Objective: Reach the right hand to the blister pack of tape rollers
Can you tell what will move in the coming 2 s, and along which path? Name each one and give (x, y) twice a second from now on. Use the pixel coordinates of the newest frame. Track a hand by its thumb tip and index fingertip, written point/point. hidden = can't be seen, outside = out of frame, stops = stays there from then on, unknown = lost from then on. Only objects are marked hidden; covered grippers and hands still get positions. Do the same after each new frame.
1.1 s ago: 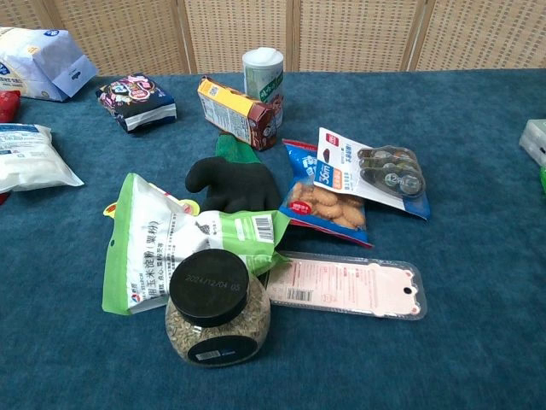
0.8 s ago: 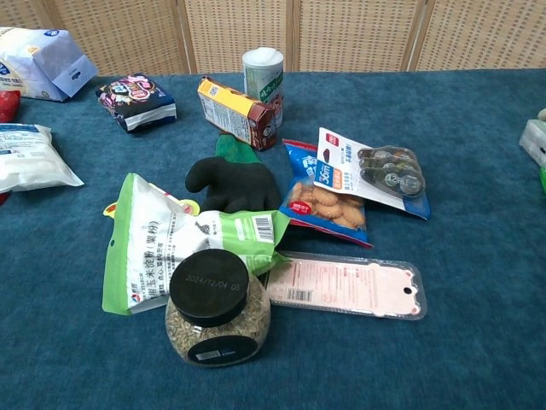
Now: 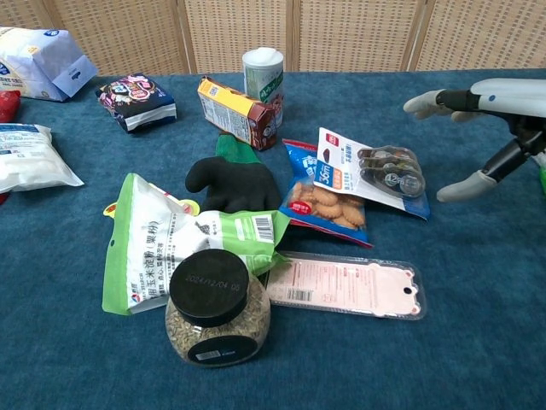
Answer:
blister pack of tape rollers: (371, 173) (371, 173) (371, 173) (372, 170) (374, 127)
right robot hand: (438, 196)/(404, 108) (404, 191)/(384, 116) (397, 209)/(379, 139) (397, 198)/(379, 140) (404, 156)/(387, 103)

